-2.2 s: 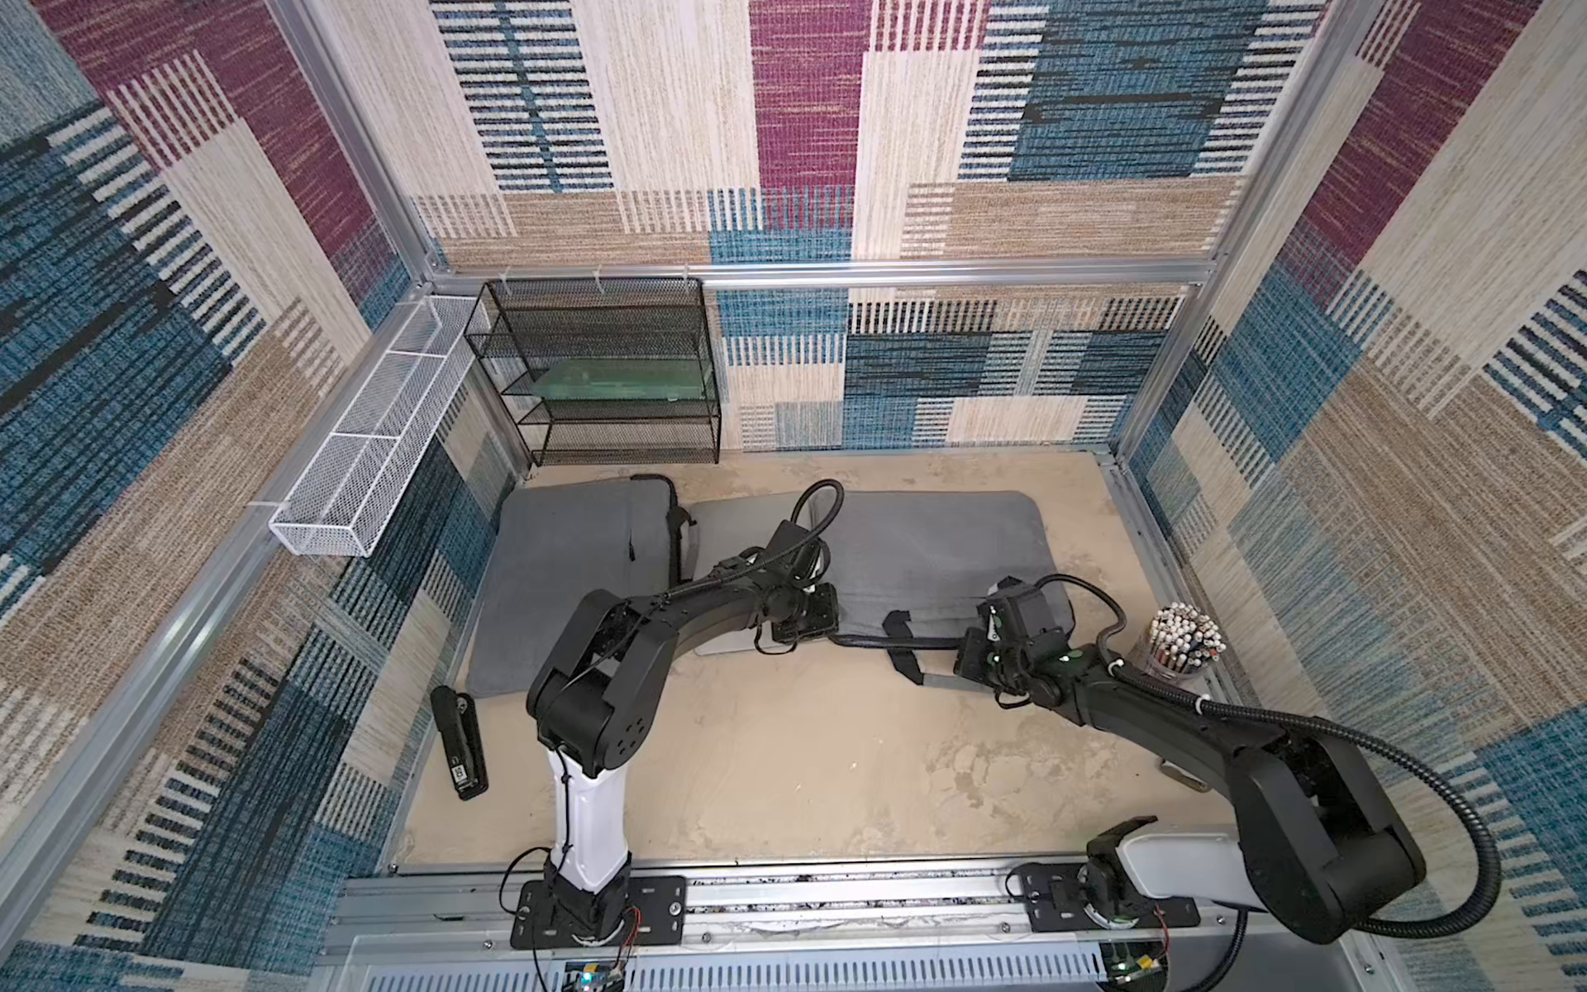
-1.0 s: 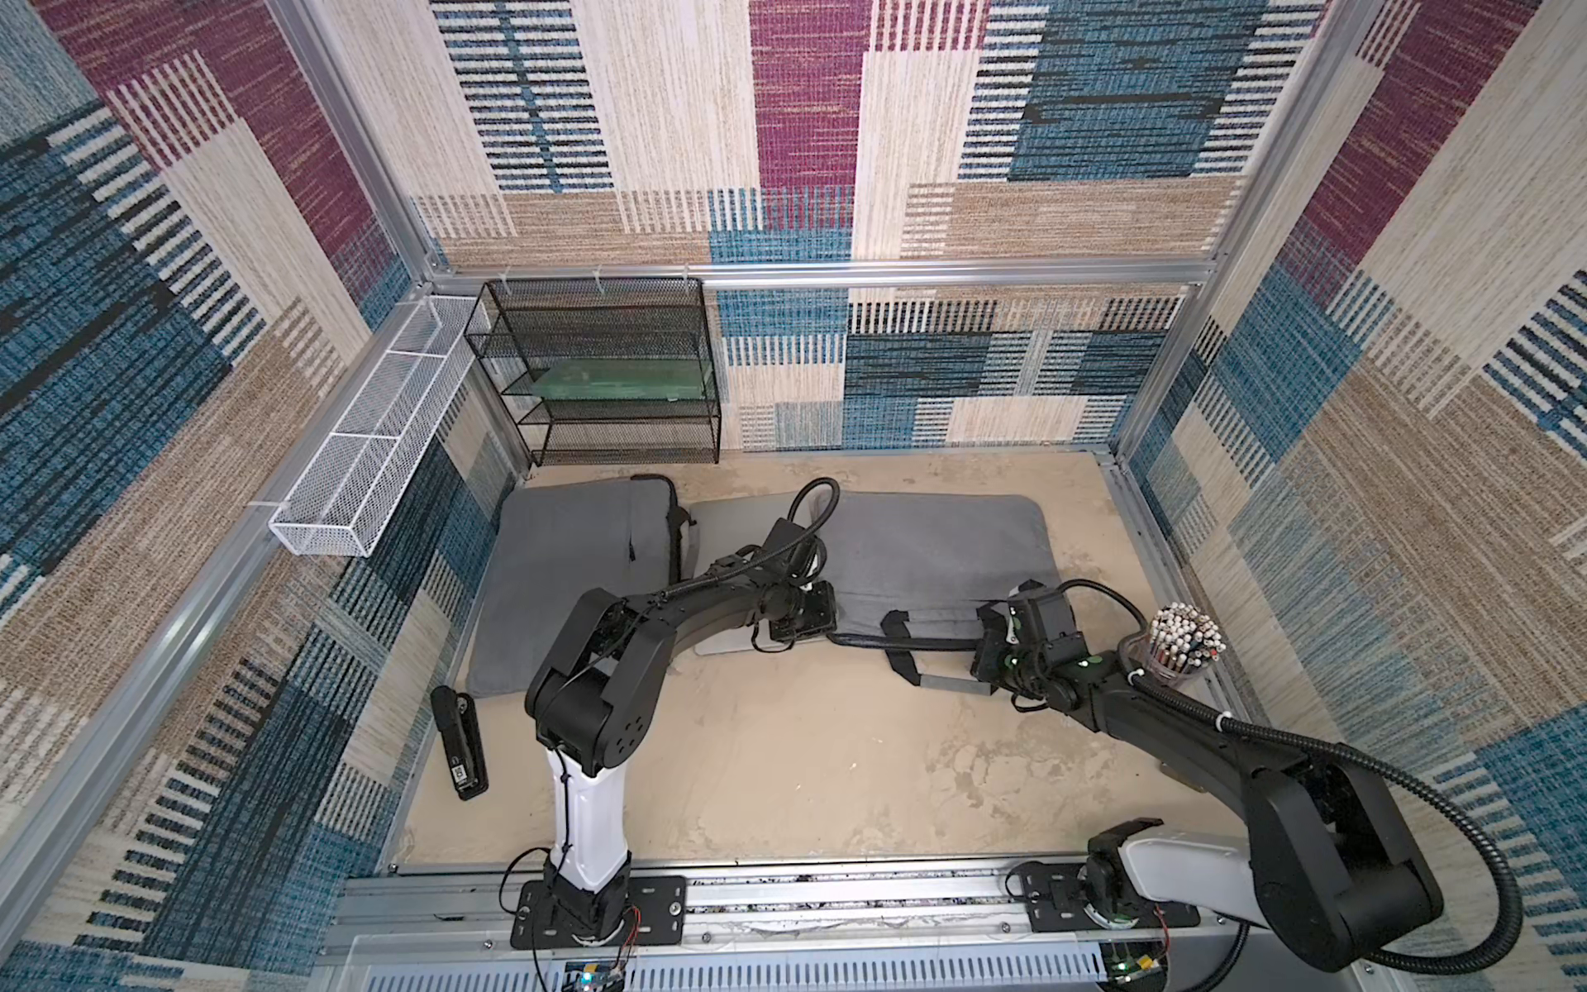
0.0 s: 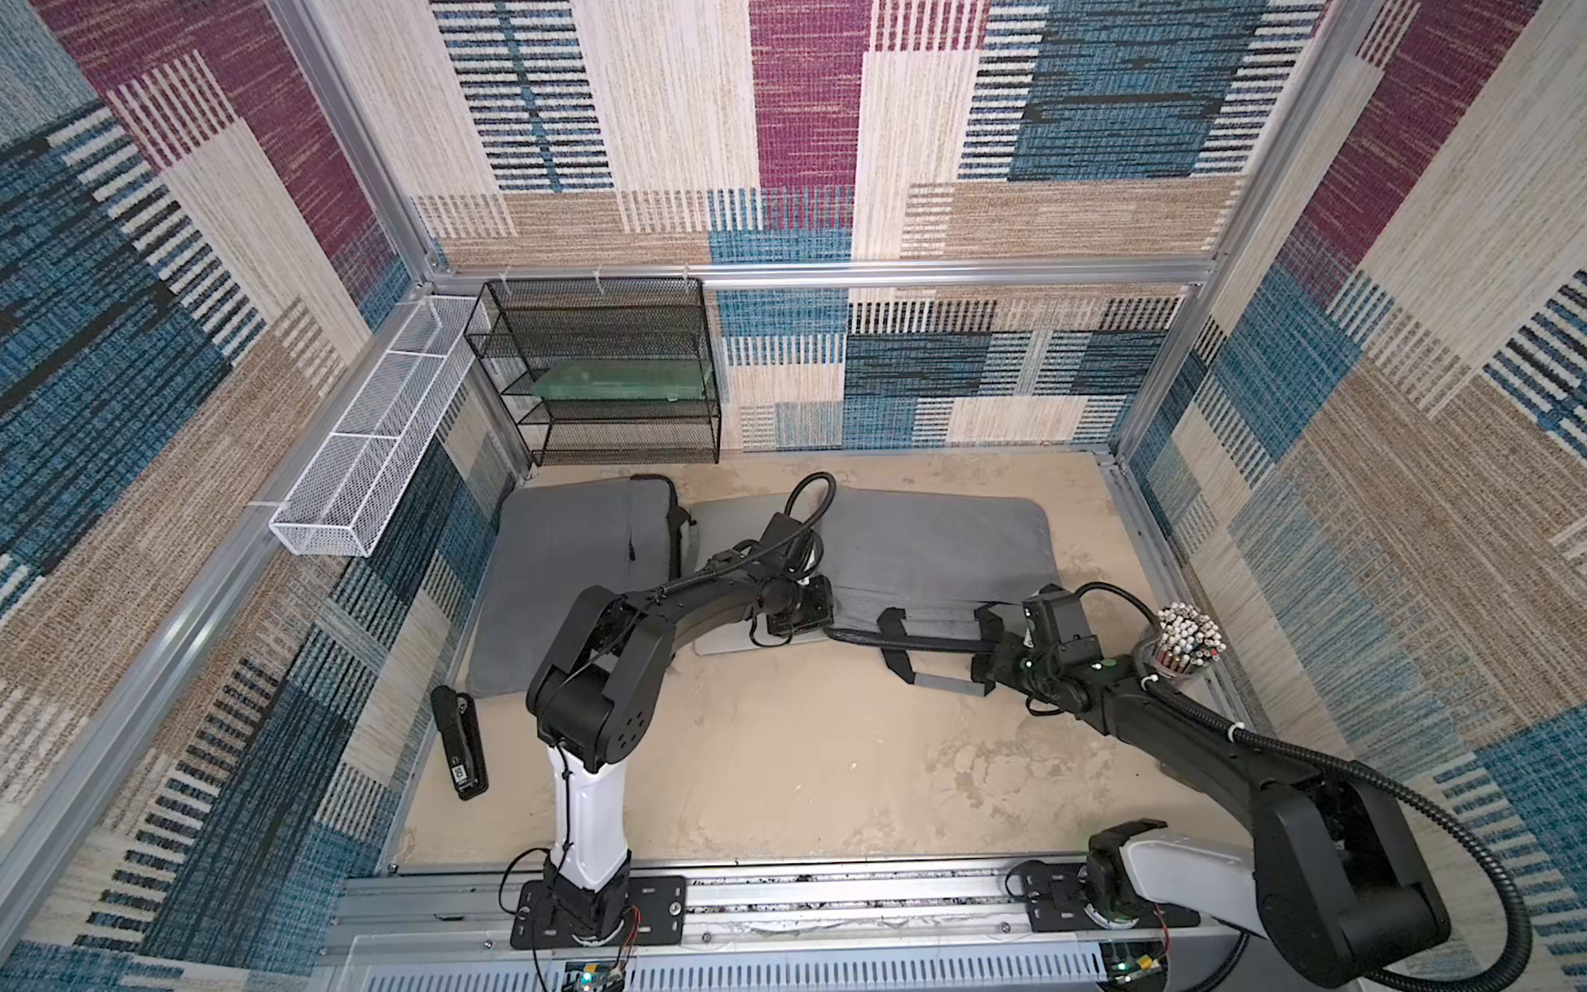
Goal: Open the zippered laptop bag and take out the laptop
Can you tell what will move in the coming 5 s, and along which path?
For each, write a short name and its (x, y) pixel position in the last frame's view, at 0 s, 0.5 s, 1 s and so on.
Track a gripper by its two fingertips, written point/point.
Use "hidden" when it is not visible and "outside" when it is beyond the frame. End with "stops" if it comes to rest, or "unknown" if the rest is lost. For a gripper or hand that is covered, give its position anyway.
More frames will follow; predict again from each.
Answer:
robot's left gripper: (828, 619)/(831, 618) (828, 617)/(830, 616) (823, 612)/(826, 612) (819, 605)/(822, 604) (821, 591)/(823, 590) (802, 574)/(824, 566) (854, 612)/(879, 606) (887, 639)/(920, 634) (904, 647)/(932, 643) (918, 649)/(919, 649) (919, 646)/(920, 646)
robot's right gripper: (1000, 660)/(1003, 662) (1006, 661)/(1010, 663) (1017, 664)/(1020, 665) (1028, 665)/(1031, 667) (1019, 667)/(1022, 669) (987, 678)/(990, 680) (972, 686)/(975, 688) (961, 682)/(965, 684) (954, 685)/(957, 686) (958, 685)/(961, 686) (973, 684)/(977, 685)

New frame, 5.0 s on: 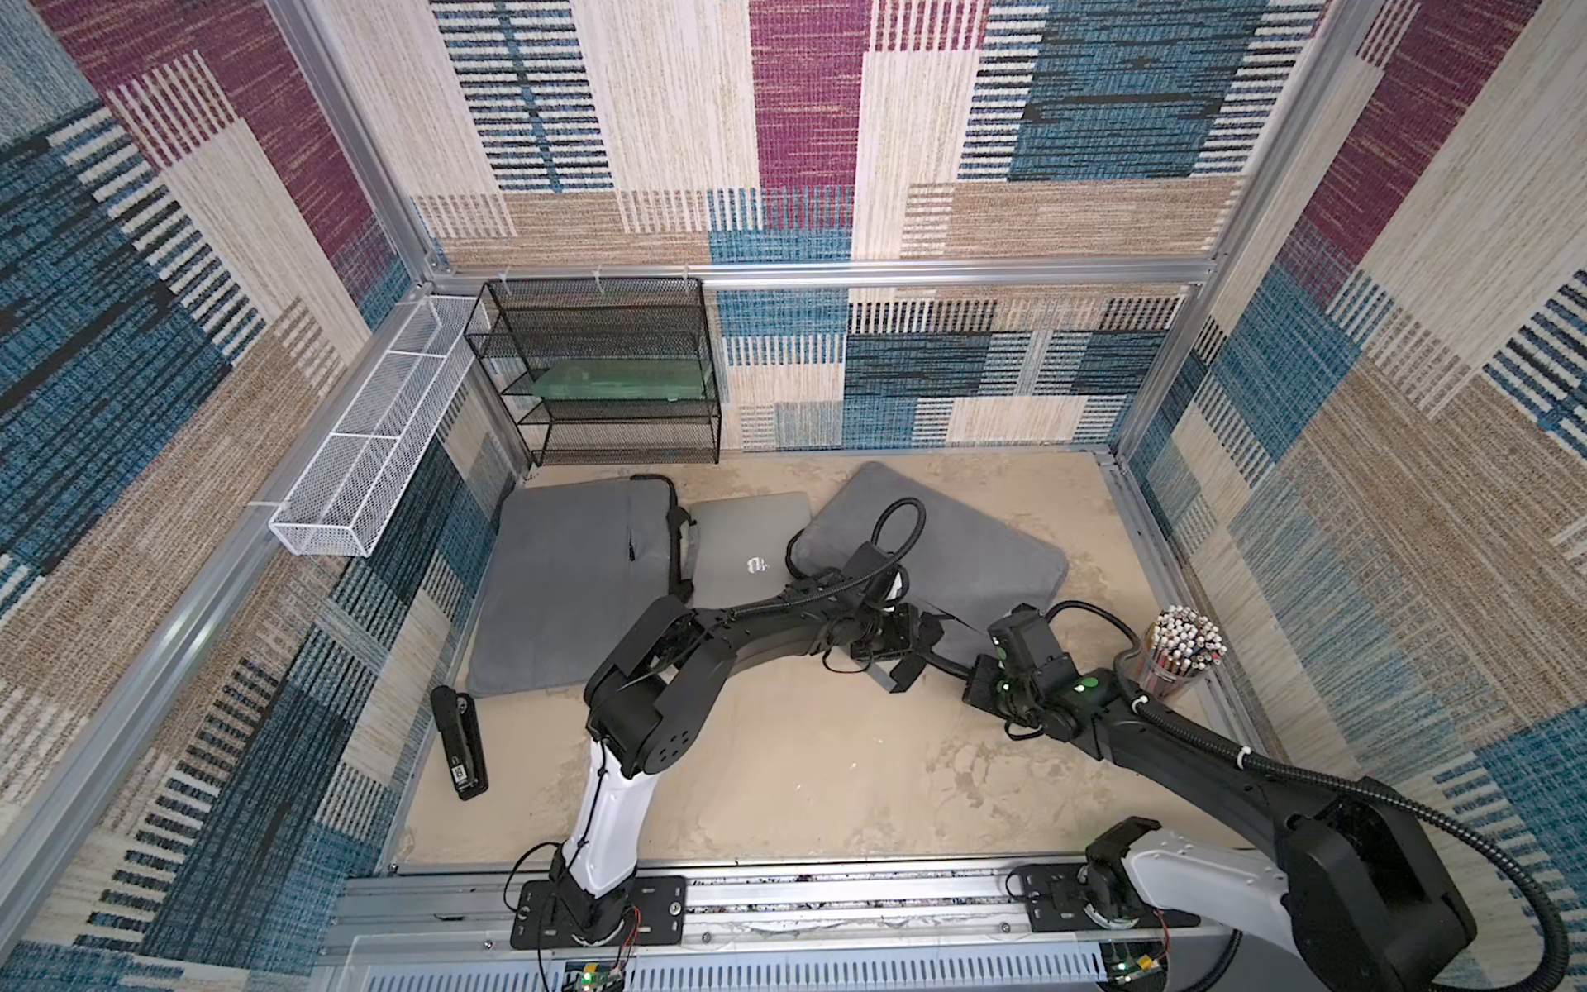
robot's left gripper: (918, 646)/(919, 646) (903, 638)/(904, 638) (890, 633)/(891, 632) (876, 628)/(877, 627) (873, 654)/(891, 651) (899, 680)/(920, 676) (914, 677)/(915, 677) (918, 676)/(920, 676) (927, 675)/(928, 675) (925, 685)/(926, 685) (932, 717)/(933, 717)
robot's right gripper: (974, 684)/(977, 685) (985, 686)/(989, 688) (989, 681)/(992, 683) (965, 685)/(969, 686) (945, 694)/(948, 695) (941, 693)/(945, 694) (954, 689)/(958, 690) (968, 684)/(972, 685) (983, 679)/(987, 680) (975, 672)/(1010, 683) (978, 644)/(1016, 655)

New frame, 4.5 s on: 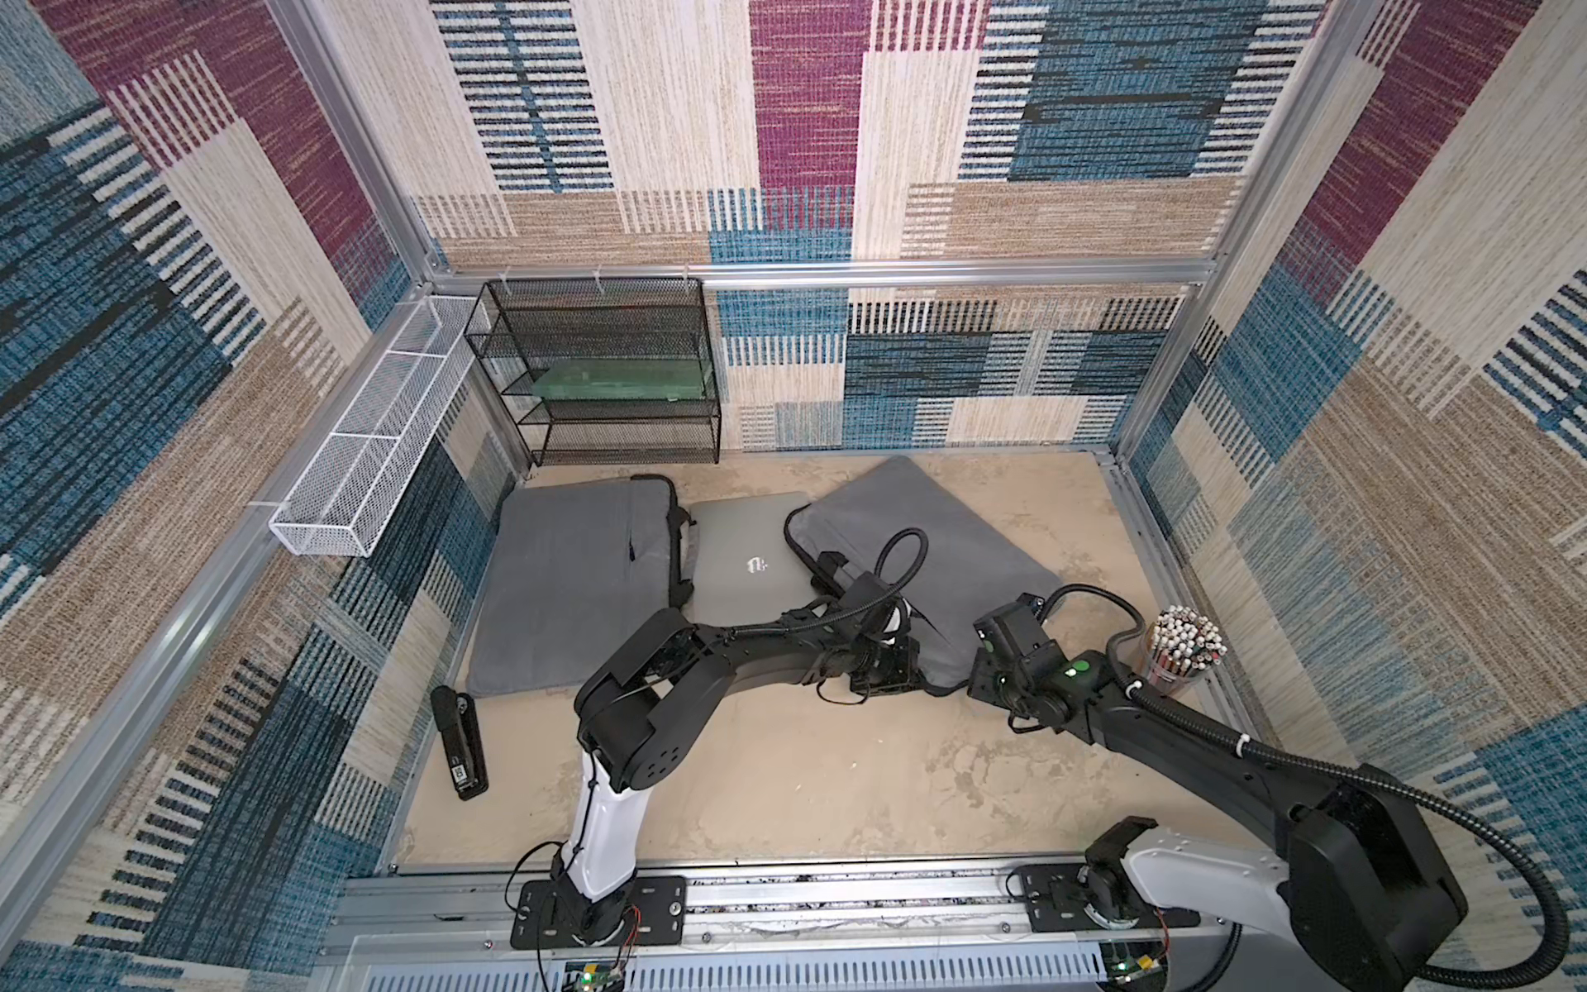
grey zippered laptop bag: (927, 568) (931, 581) (935, 593) (937, 600) (936, 600) (941, 598) (950, 592) (957, 585) (963, 584) stops
robot's left gripper: (925, 685)/(926, 685) (932, 717)/(933, 717) (859, 682)/(889, 678) (753, 649)/(807, 627) (722, 664)/(777, 638) (727, 666)/(780, 640) (734, 662)/(785, 633) (787, 632)/(834, 606) (868, 608)/(899, 588) (906, 605)/(924, 588) (922, 601)/(933, 588)
robot's right gripper: (975, 672)/(1010, 683) (978, 644)/(1016, 655) (954, 633)/(996, 640) (872, 640)/(920, 632) (862, 648)/(910, 632) (880, 638)/(912, 629) (911, 615)/(917, 614) (932, 582)/(939, 582) (958, 562)/(965, 563) stops

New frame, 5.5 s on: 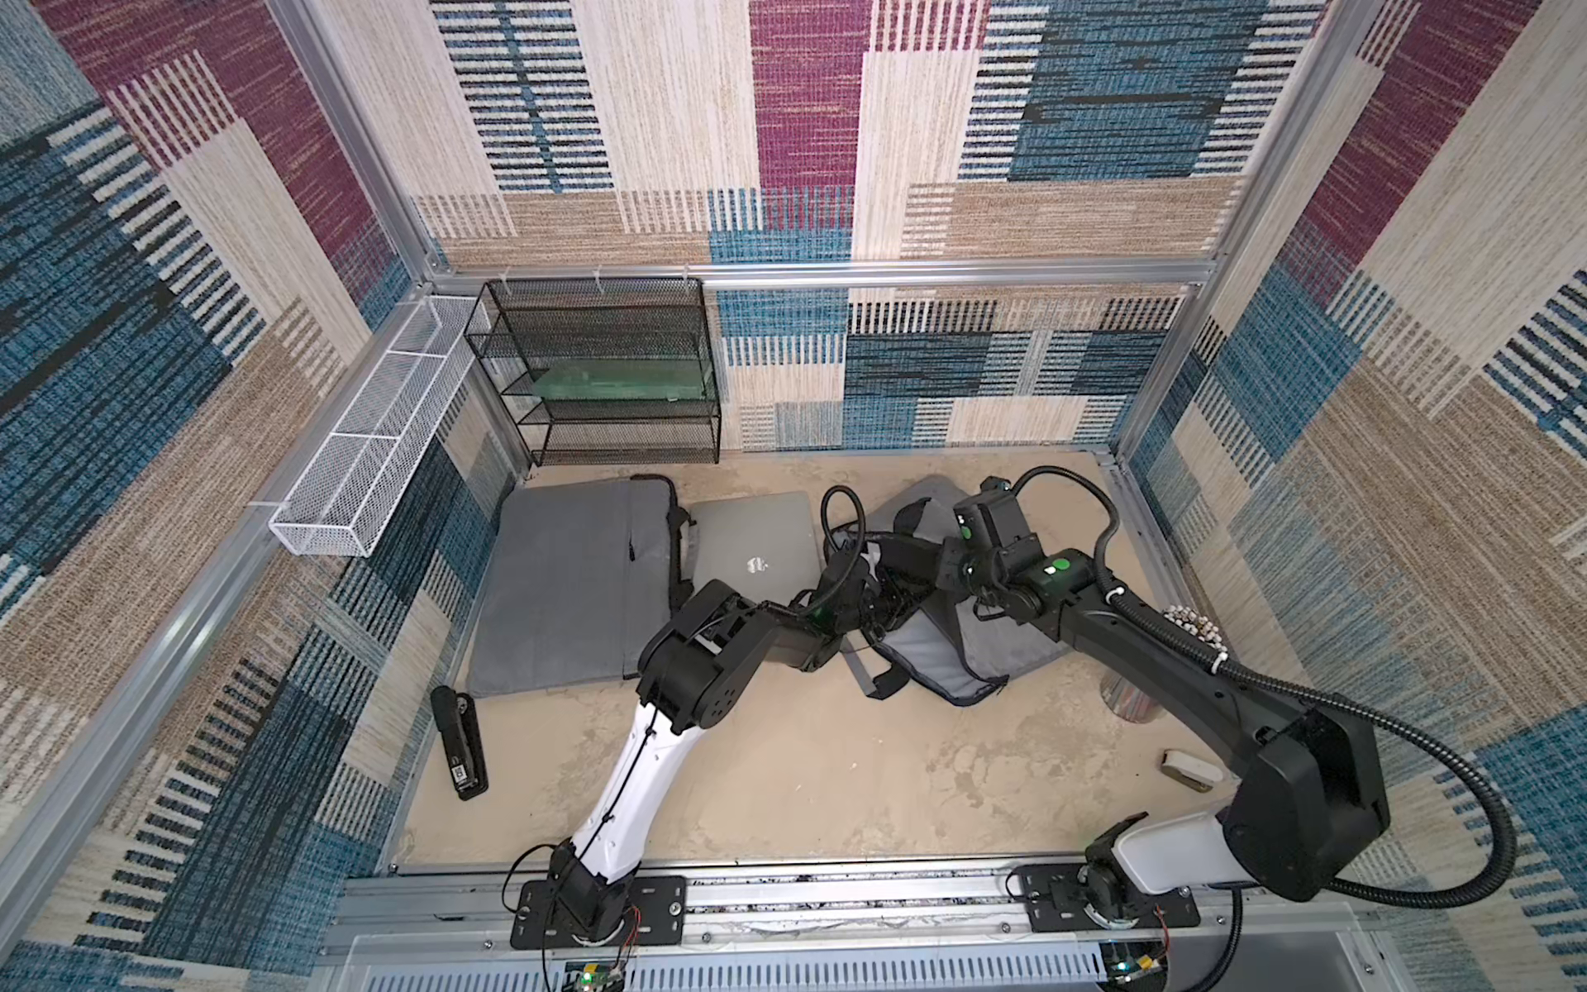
grey zippered laptop bag: (967, 588) (962, 583) (958, 581) (957, 572) (967, 560) (979, 546) (987, 534) (987, 528) (989, 527) (999, 523) (1007, 521)
dark grey Apple laptop: (967, 590) (962, 585) (956, 583) (941, 585) (921, 596) (900, 609) (877, 626) (863, 656) (865, 675) (878, 687) (898, 688)
robot's left gripper: (931, 596)/(937, 587) (935, 587)/(938, 582) (932, 584)/(935, 579) (923, 583)/(926, 578) (899, 584)/(902, 579) (864, 604)/(867, 599) (840, 623)/(843, 618) (824, 657)/(828, 651) (822, 672)/(826, 667) (837, 684)/(842, 679) (856, 683)/(861, 679)
robot's right gripper: (949, 558)/(955, 559) (944, 558)/(951, 559) (941, 556)/(947, 557) (938, 558)/(944, 559) (938, 548)/(945, 550) (946, 543)/(952, 544) (946, 532)/(951, 533) (938, 536)/(945, 536) (937, 534)/(946, 535) (942, 526)/(952, 527) (933, 513)/(968, 517)

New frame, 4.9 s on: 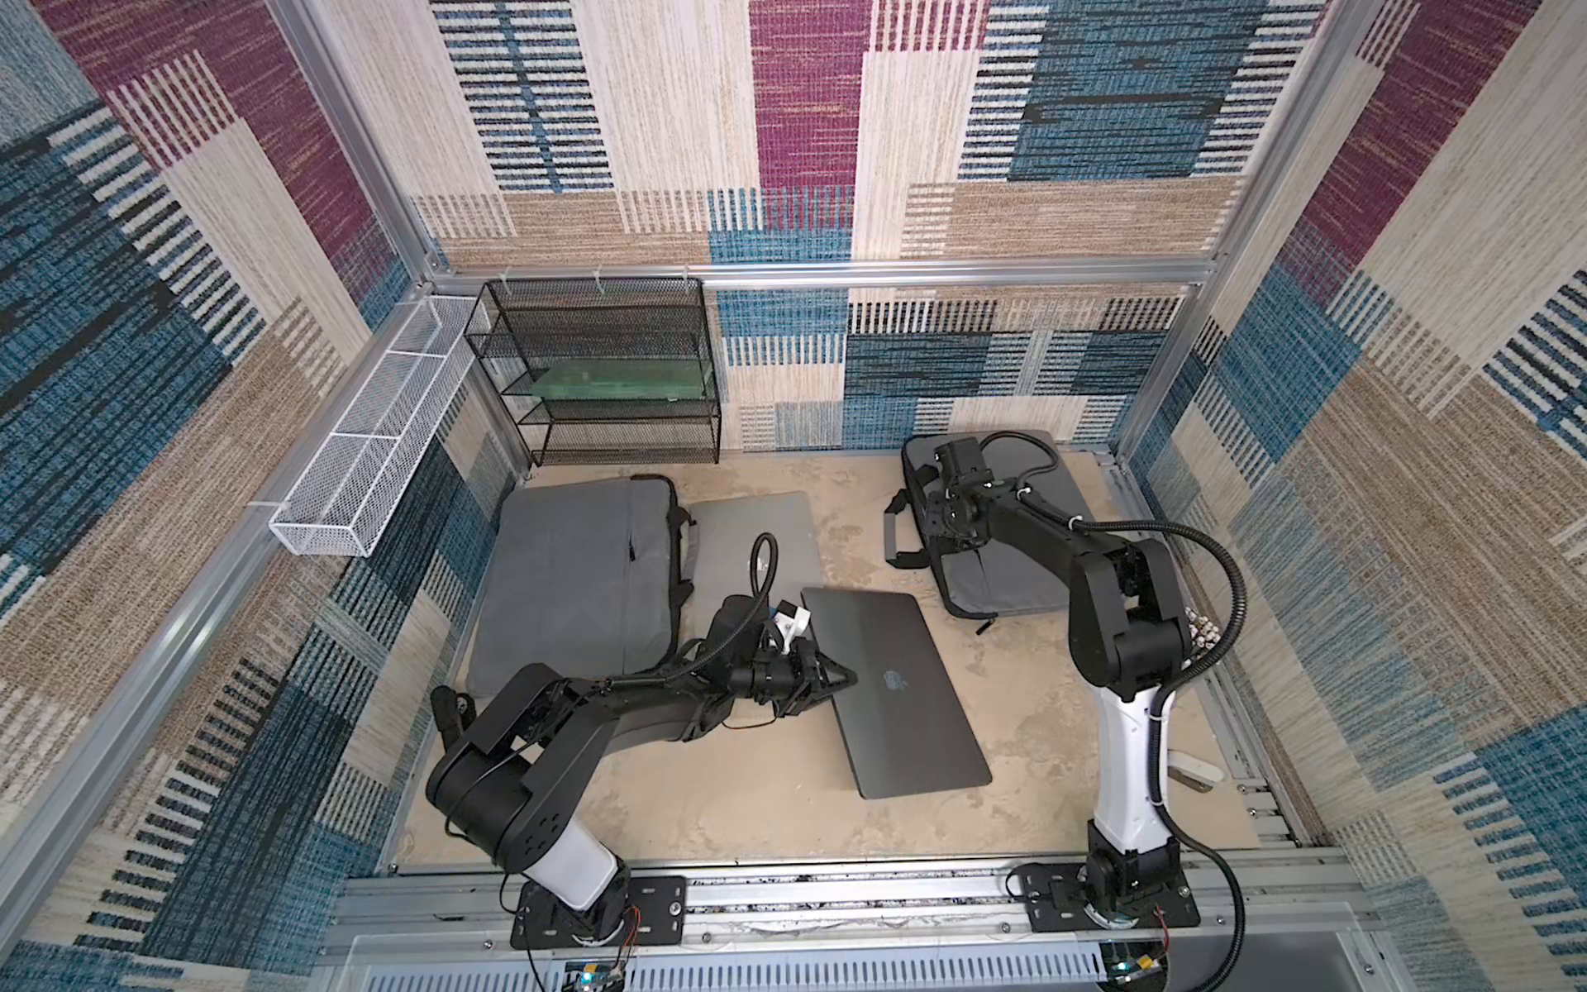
grey zippered laptop bag: (1007, 521) (1007, 521) (1007, 521) (1012, 519) (1019, 519) (1029, 520) stops
dark grey Apple laptop: (895, 687) (910, 694) (915, 699) (916, 699) (919, 700) (924, 703) stops
robot's left gripper: (852, 683)/(856, 679) (866, 691)/(870, 687) (867, 697)/(871, 692) (868, 697)/(872, 693) (870, 697)/(874, 692) (884, 699)/(889, 695) (876, 705)/(886, 697) (876, 701)/(894, 684) (858, 695)/(881, 671) (832, 698)/(862, 667) (753, 641)/(805, 622)
robot's right gripper: (934, 517)/(965, 521) (927, 504)/(976, 510) (937, 559)/(976, 564) (935, 574)/(978, 577) (963, 583)/(1008, 587) (978, 584)/(1027, 590) (967, 560)/(1030, 570) (963, 541)/(1025, 552) (959, 538)/(1020, 549) (959, 547)/(1020, 558) (966, 556)/(1028, 568)

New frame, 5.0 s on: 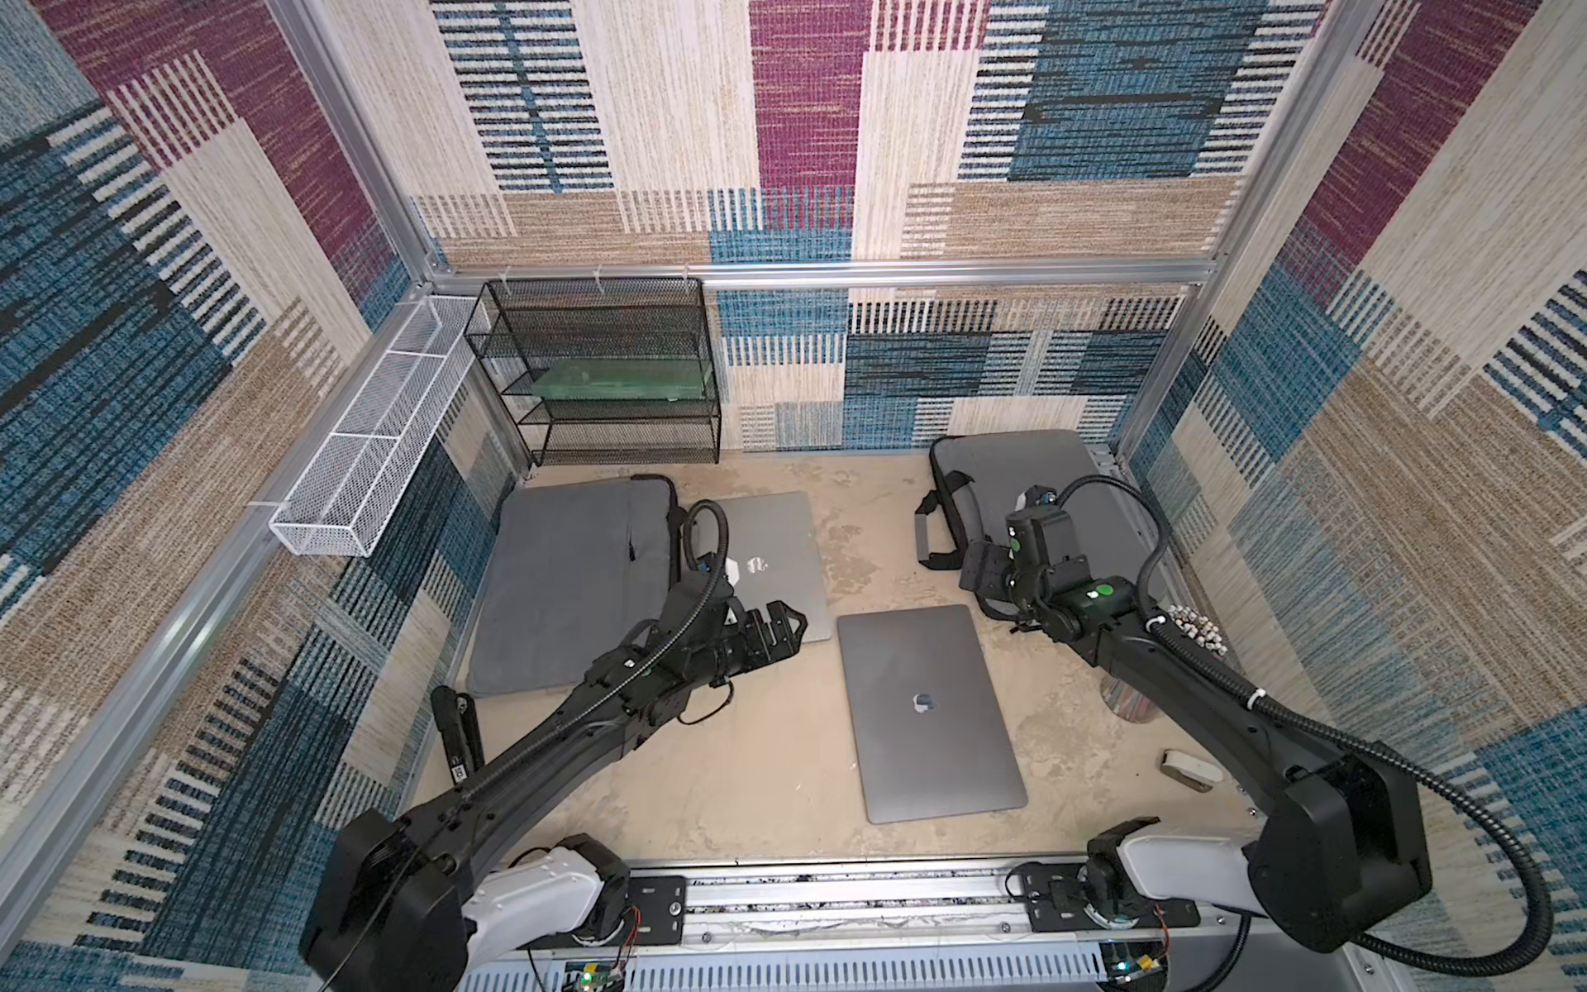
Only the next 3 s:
robot's left gripper: (753, 641)/(805, 622) (646, 639)/(712, 624) (590, 633)/(661, 620) (575, 638)/(641, 626) (576, 611)/(639, 600) (582, 613)/(642, 603) (607, 595)/(664, 593)
robot's right gripper: (966, 556)/(1028, 568) (973, 575)/(1035, 585) (982, 565)/(1043, 576) (998, 567)/(1061, 571) (1044, 568)/(1108, 580) (1045, 573)/(1106, 583) (1033, 569)/(1093, 575)

